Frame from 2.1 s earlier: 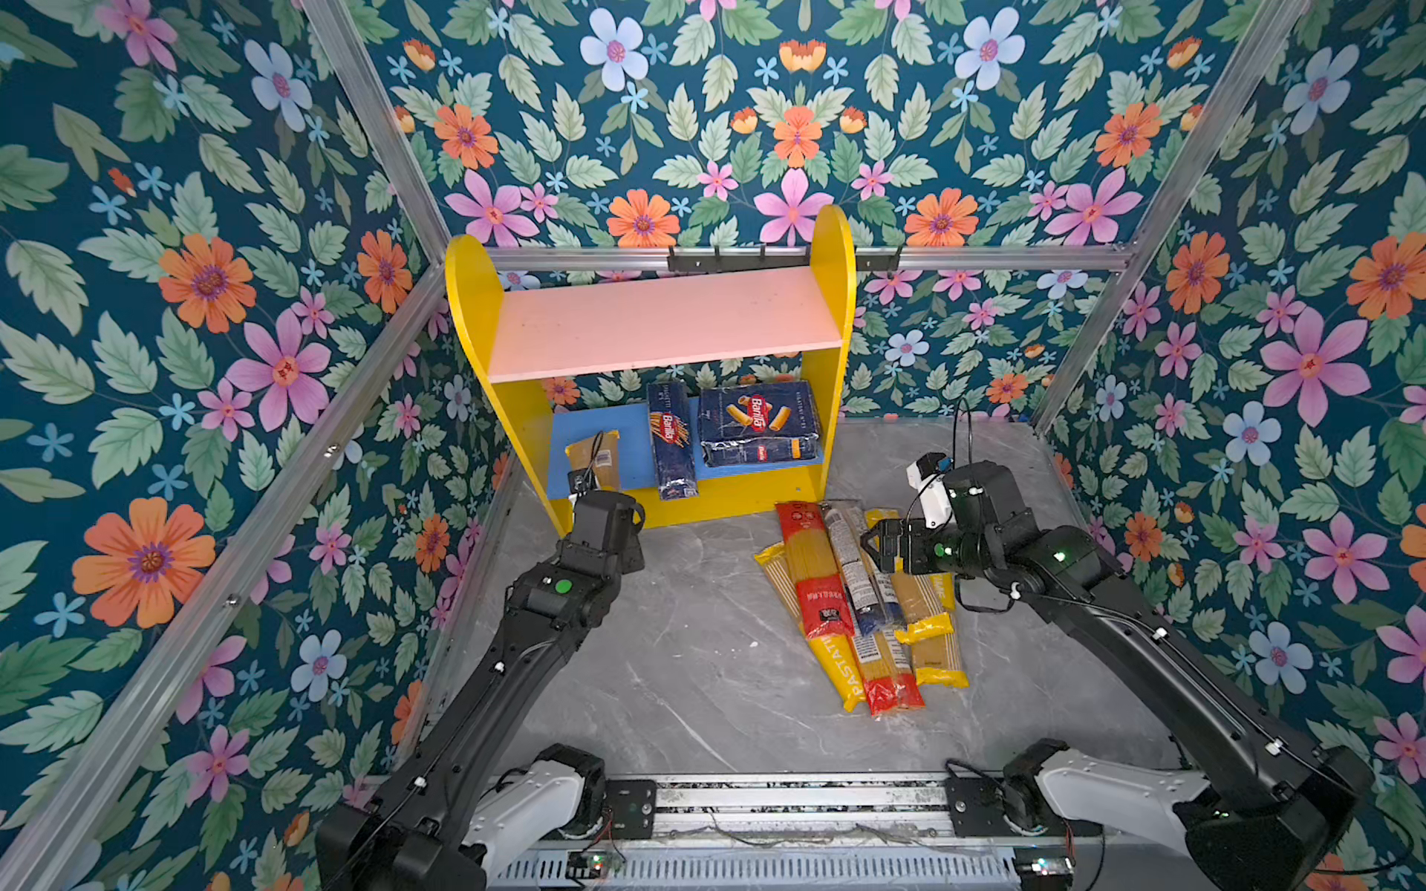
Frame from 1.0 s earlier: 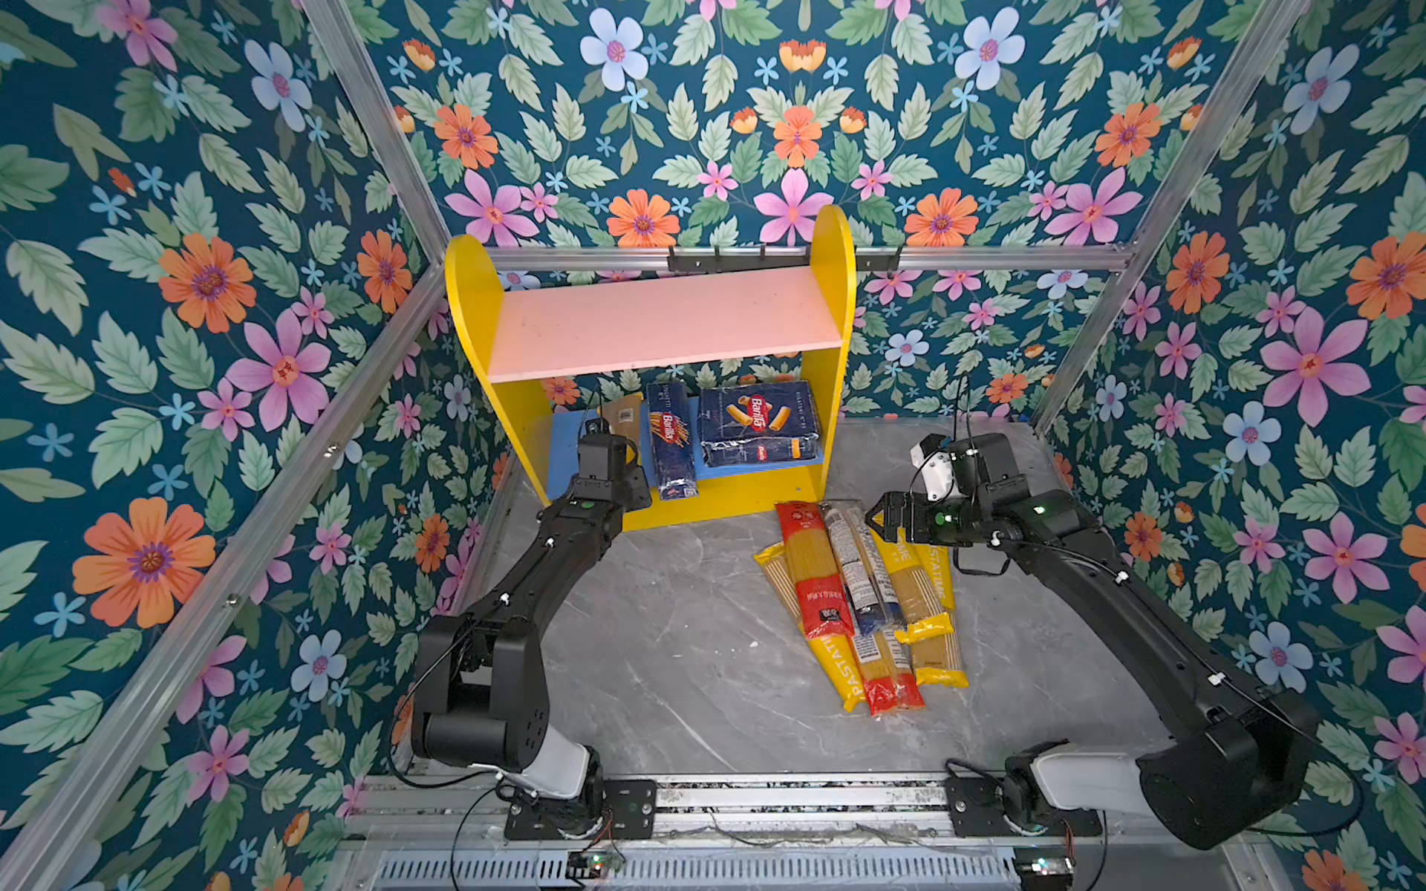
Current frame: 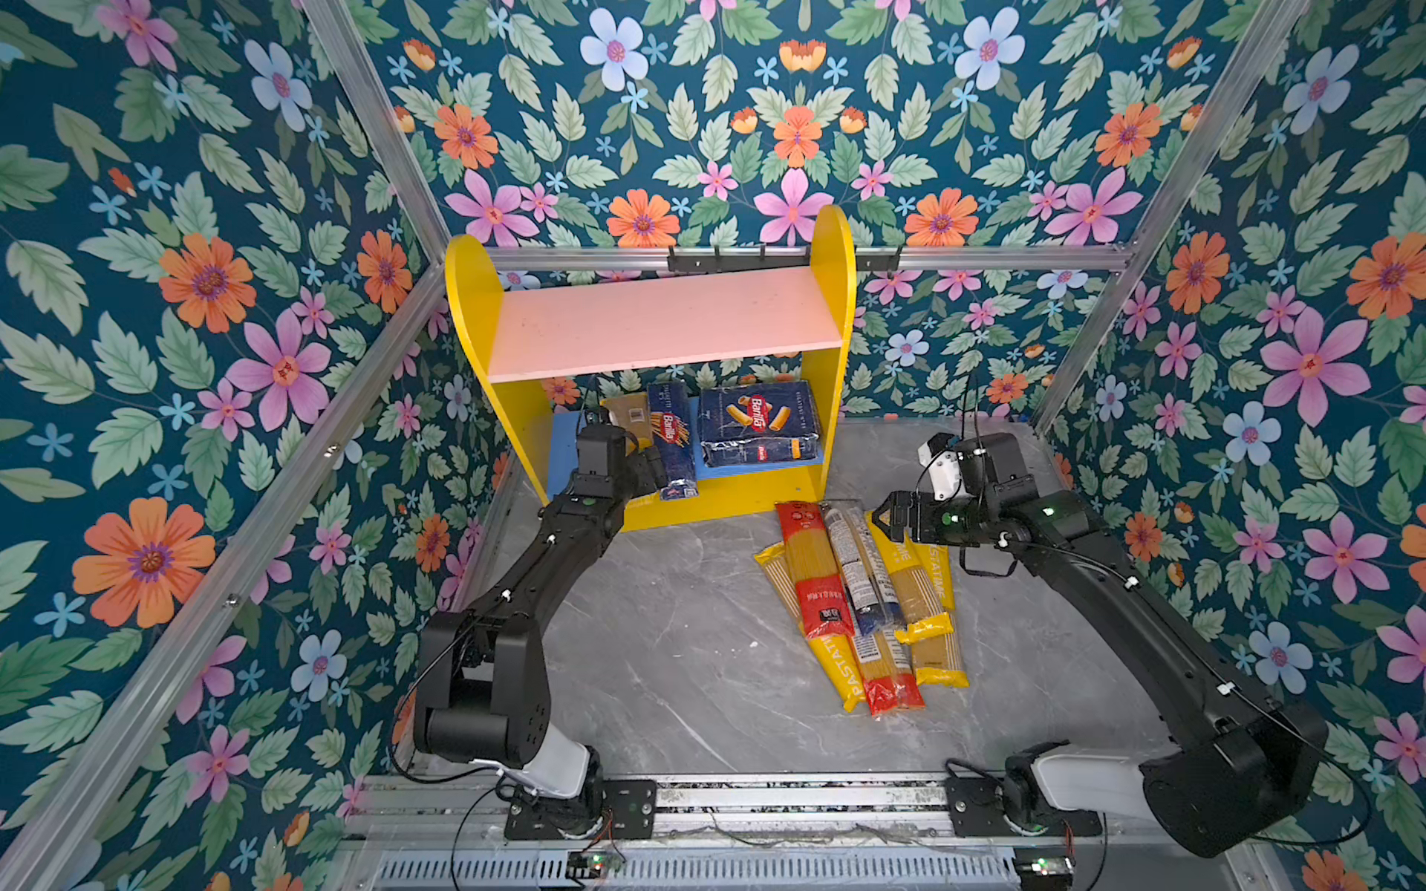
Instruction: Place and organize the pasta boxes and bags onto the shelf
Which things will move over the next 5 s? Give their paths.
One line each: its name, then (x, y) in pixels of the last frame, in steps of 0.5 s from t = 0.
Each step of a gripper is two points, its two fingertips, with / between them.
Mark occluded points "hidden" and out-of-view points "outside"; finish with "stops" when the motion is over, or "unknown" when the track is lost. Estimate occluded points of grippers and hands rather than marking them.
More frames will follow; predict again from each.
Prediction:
robot's left gripper: (609, 469)/(656, 456) (602, 483)/(656, 468) (652, 562)/(706, 551) (719, 596)/(774, 595) (792, 596)/(848, 606) (788, 609)/(840, 620) (761, 607)/(816, 618) (775, 597)/(830, 611) (770, 596)/(823, 608) (780, 592)/(817, 600) (780, 592)/(793, 595)
robot's right gripper: (875, 517)/(927, 521) (882, 528)/(934, 535) (873, 575)/(927, 580) (896, 600)/(954, 610) (904, 601)/(963, 610) stops

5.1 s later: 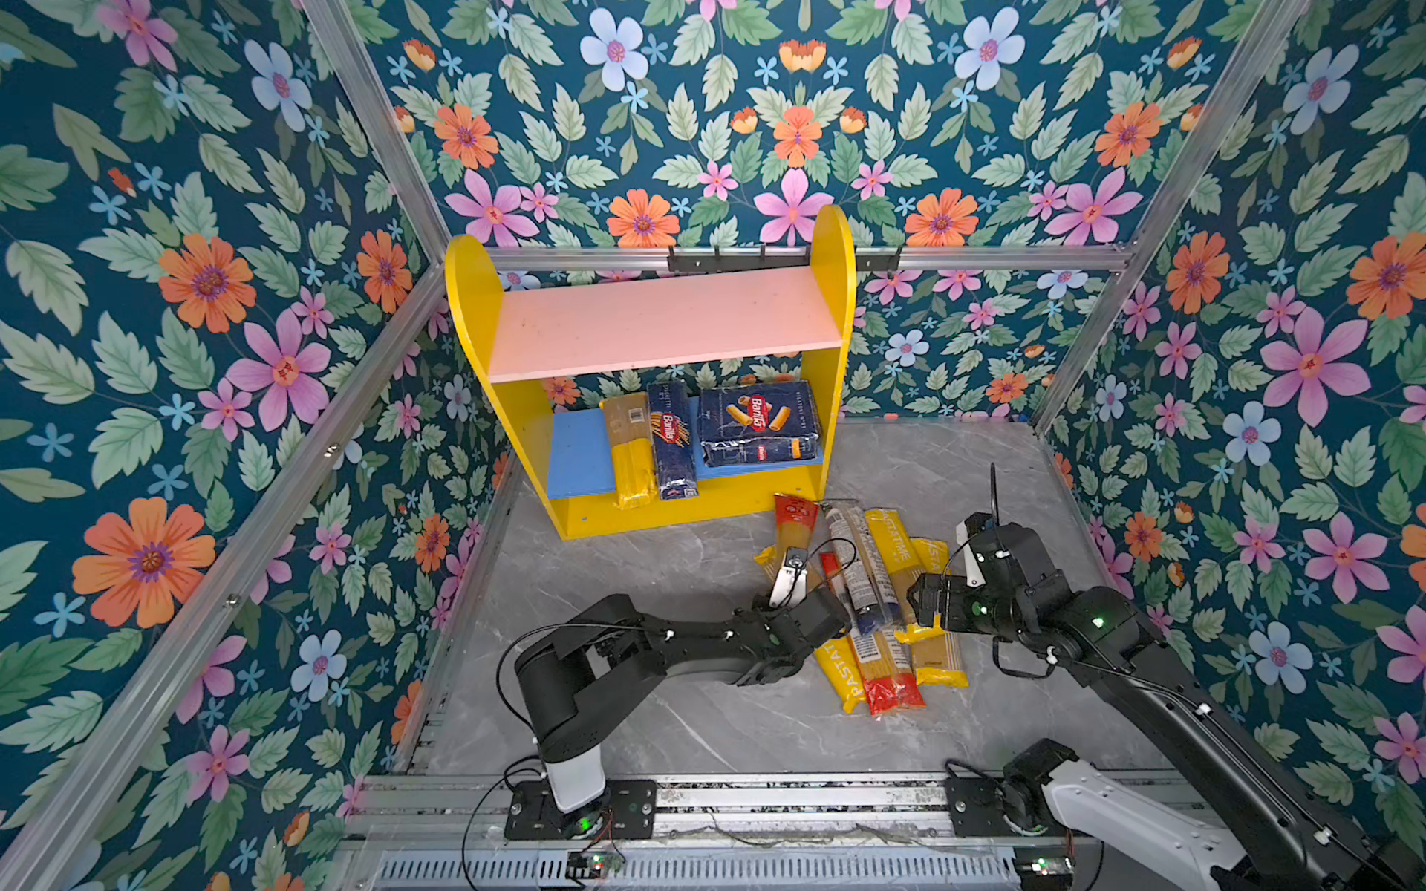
red spaghetti bag: (795, 566) (769, 580) (747, 579) (683, 542) (598, 508) (576, 469) (578, 461) stops
robot's left gripper: (776, 594)/(788, 597) (753, 618)/(766, 621) (734, 626)/(749, 631) (675, 602)/(691, 603) (589, 558)/(605, 554) (574, 507)/(589, 503) (573, 494)/(587, 489) (578, 486)/(591, 482) (552, 482)/(607, 463) (572, 513)/(626, 492) (619, 566)/(674, 552)
robot's right gripper: (909, 594)/(969, 600) (904, 586)/(964, 592) (897, 575)/(956, 581) (885, 564)/(942, 569) (862, 543)/(917, 546) (857, 531)/(911, 535) (853, 509)/(905, 515) (850, 506)/(901, 511) (853, 506)/(905, 511) (858, 524)/(911, 529) (853, 594)/(909, 597)

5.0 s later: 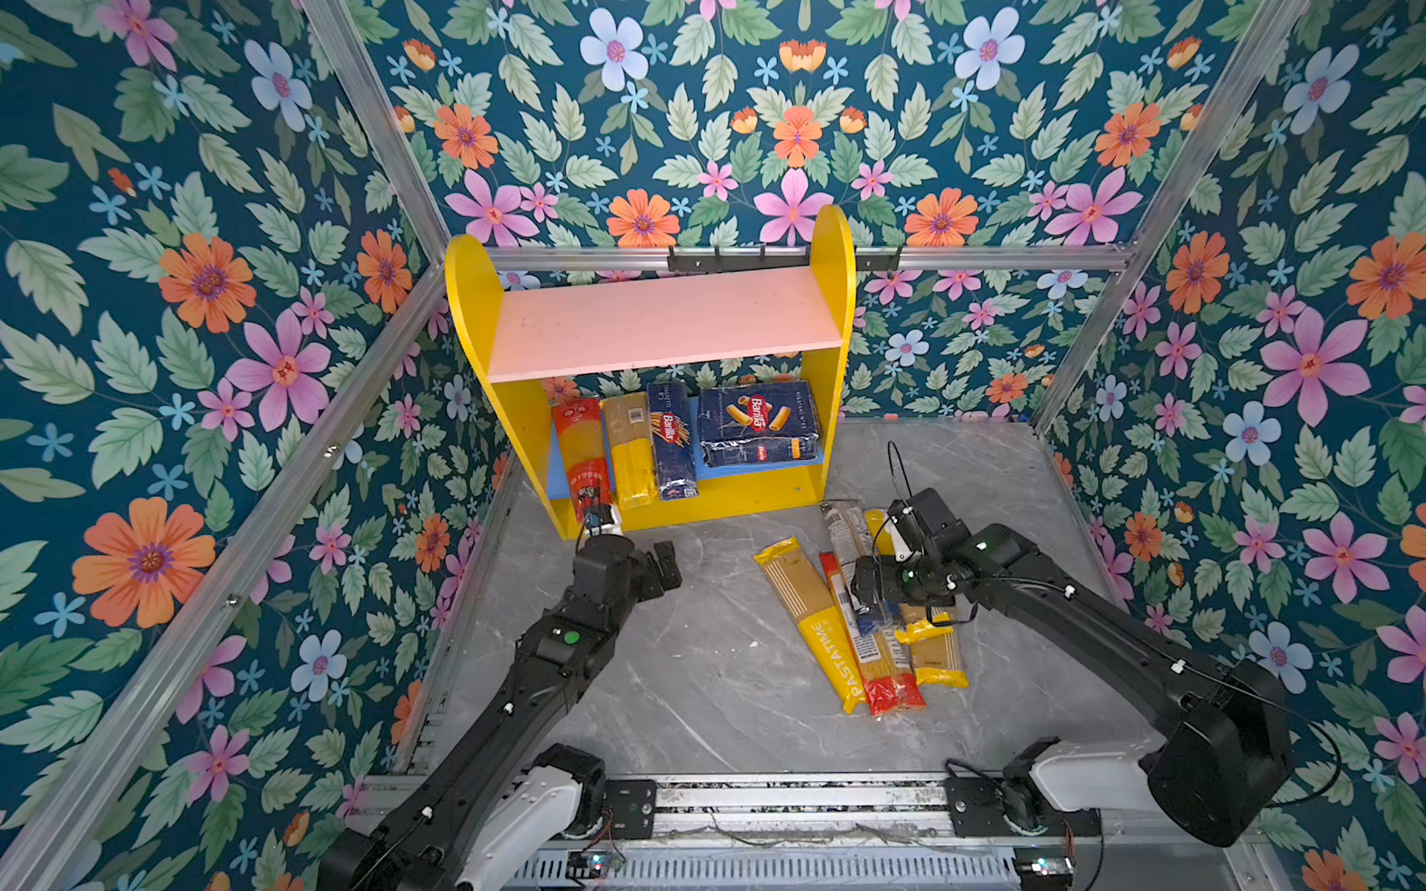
clear and blue spaghetti bag: (862, 566) (862, 566) (862, 566) (860, 566) (858, 564) (861, 562) (868, 559) (850, 524) (807, 448) (769, 305) (788, 284)
robot's left gripper: (614, 560)/(670, 545) (657, 615)/(712, 609) (717, 611)/(773, 619) (713, 601)/(770, 608) (708, 602)/(766, 609) (693, 606)/(751, 611) (670, 612)/(730, 613) (653, 616)/(714, 615) (647, 616)/(708, 615) (645, 604)/(708, 605) (640, 601)/(704, 602)
robot's right gripper: (853, 589)/(909, 591) (852, 620)/(906, 623) (846, 612)/(900, 615) (838, 609)/(890, 610) (852, 604)/(881, 605) (855, 601)/(878, 602) (868, 602)/(891, 602) (860, 588)/(885, 582) (832, 525)/(860, 514) (796, 392)/(825, 380) (808, 360)/(835, 349)

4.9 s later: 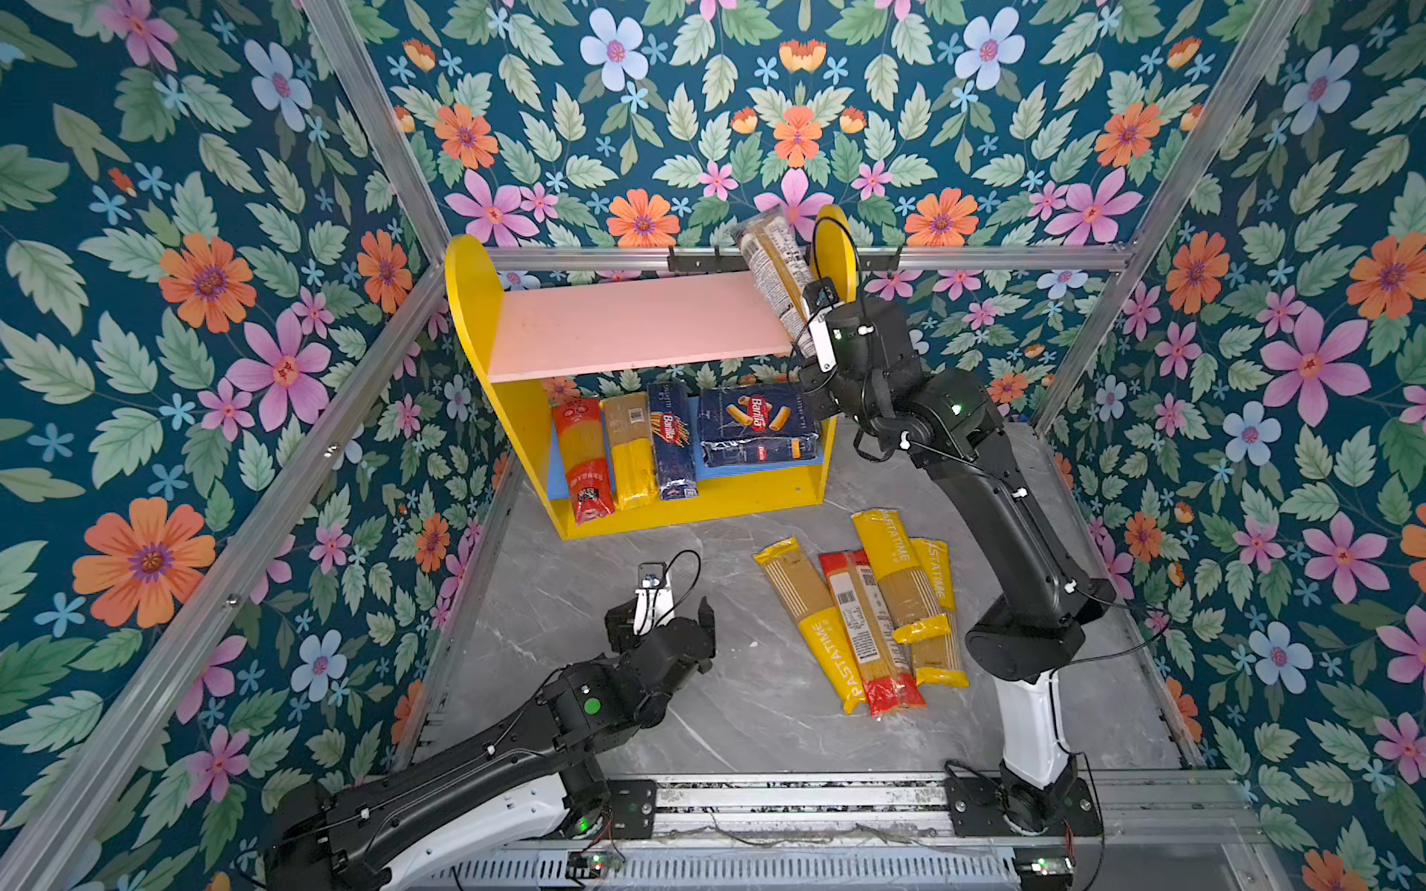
clear and blue spaghetti bag: (787, 285) (798, 274) (793, 300) stops
robot's left gripper: (640, 602)/(704, 602) (640, 600)/(704, 601) (634, 600)/(698, 599) (630, 601)/(695, 599) (630, 600)/(694, 597) (632, 598)/(697, 595) (635, 596)/(699, 594) (641, 593)/(705, 592) (685, 612)/(747, 616) (708, 623)/(769, 627) (651, 625)/(715, 621)
robot's right gripper: (811, 363)/(838, 353) (814, 347)/(840, 338) (797, 325)/(845, 313) (816, 331)/(867, 319) (827, 377)/(867, 365) (819, 382)/(857, 371) (804, 358)/(841, 347) (796, 377)/(849, 359) (880, 501)/(948, 489) (886, 626)/(950, 622) (864, 663)/(924, 664)

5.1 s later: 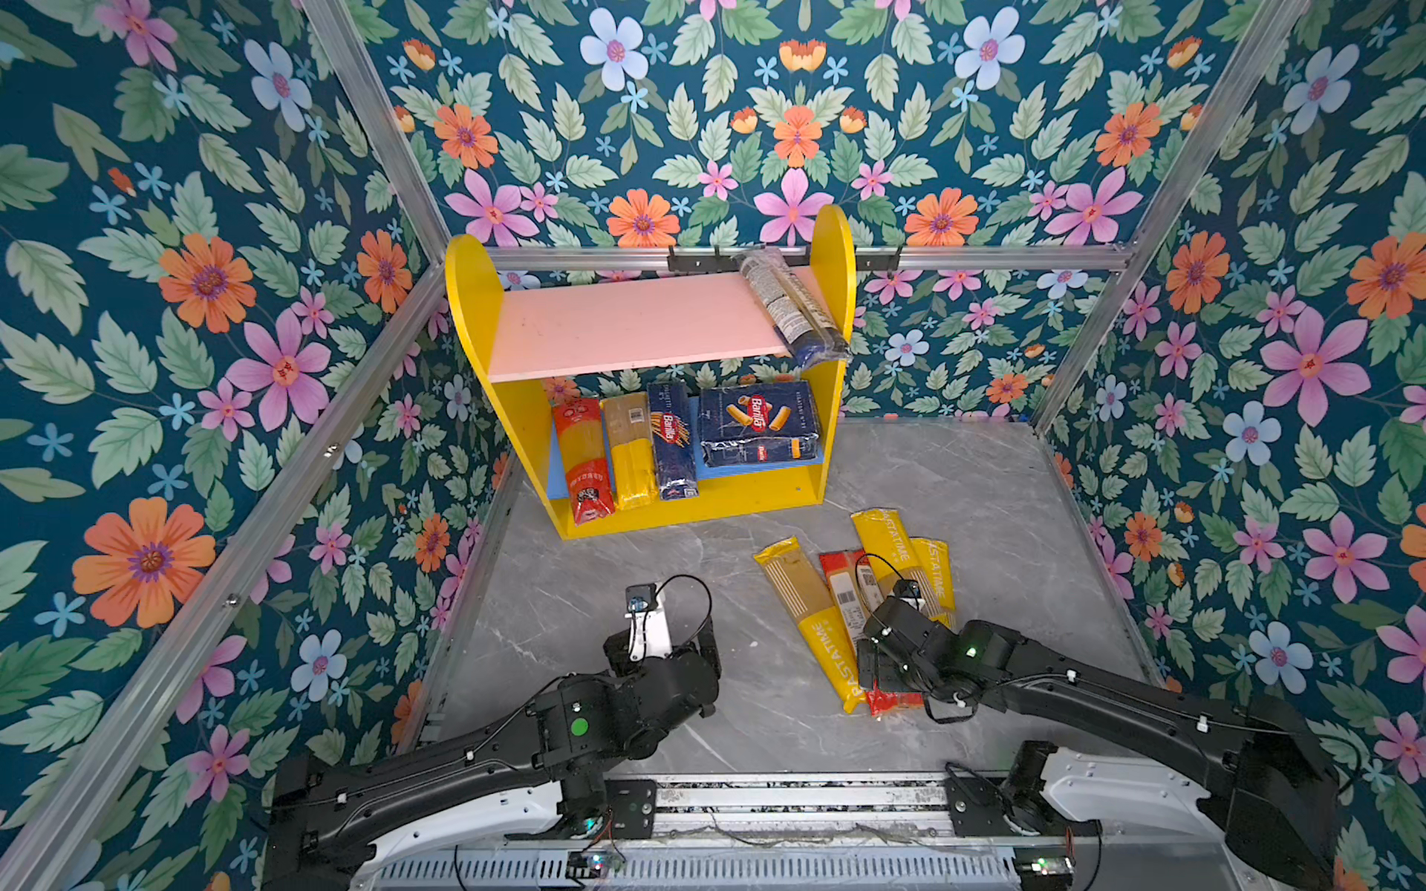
red spaghetti bag with white label: (871, 633) (867, 630) (814, 613) (807, 610) stops
long yellow spaghetti bag: (816, 621) (816, 621) (774, 604) stops
robot's left gripper: (646, 627)/(710, 622) (633, 635)/(696, 630) (631, 636)/(694, 630) (674, 628)/(736, 639) (760, 620)/(813, 651) (779, 623)/(828, 655) (781, 626)/(826, 655) (787, 630)/(816, 646) (785, 632)/(815, 650) (779, 628)/(824, 654) (786, 626)/(818, 643)
robot's right gripper: (860, 664)/(920, 665) (833, 674)/(890, 675) (743, 651)/(796, 647) (828, 626)/(884, 626) (877, 645)/(934, 647) (883, 649)/(941, 651) (886, 647)/(943, 650) stops

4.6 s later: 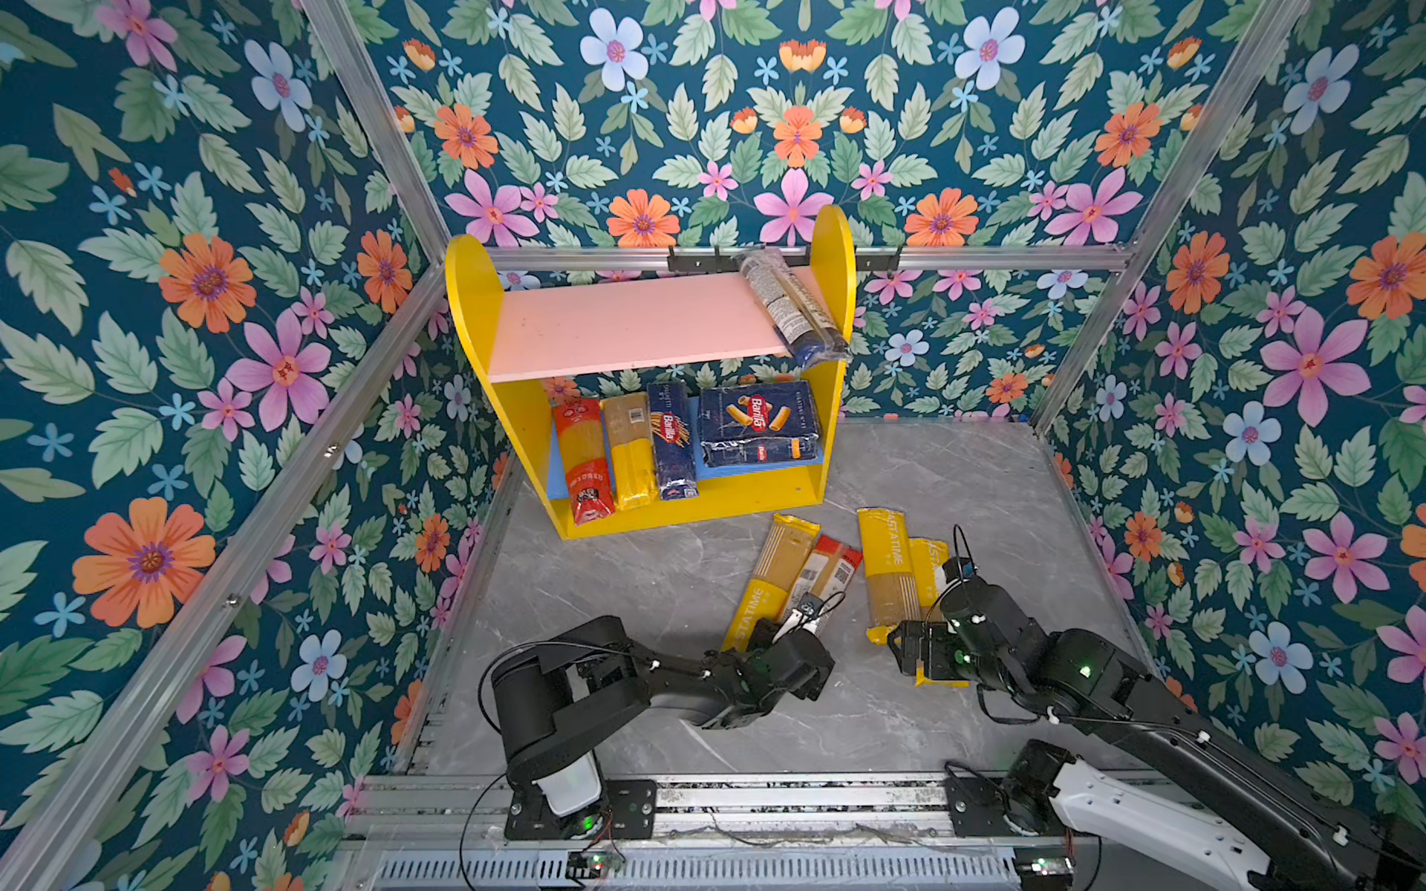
red spaghetti bag with white label: (804, 608) (807, 601) (802, 599) (784, 608) (745, 585) (714, 533) (707, 429) (719, 283) (722, 263) (718, 258) (731, 310)
robot's left gripper: (779, 627)/(822, 654) (787, 628)/(813, 642) (795, 627)/(804, 631) (769, 639)/(778, 644) (727, 620)/(737, 624) (681, 584)/(693, 588) (695, 498)/(710, 502) (695, 346)/(709, 346) (713, 304)/(725, 301) (721, 310)/(731, 305) (705, 307)/(746, 283)
robot's right gripper: (889, 640)/(948, 642) (888, 639)/(947, 641) (888, 634)/(947, 635) (882, 622)/(941, 622) (871, 607)/(930, 606) (860, 594)/(919, 591) (857, 585)/(915, 581) (858, 579)/(917, 573) (869, 575)/(926, 574) stops

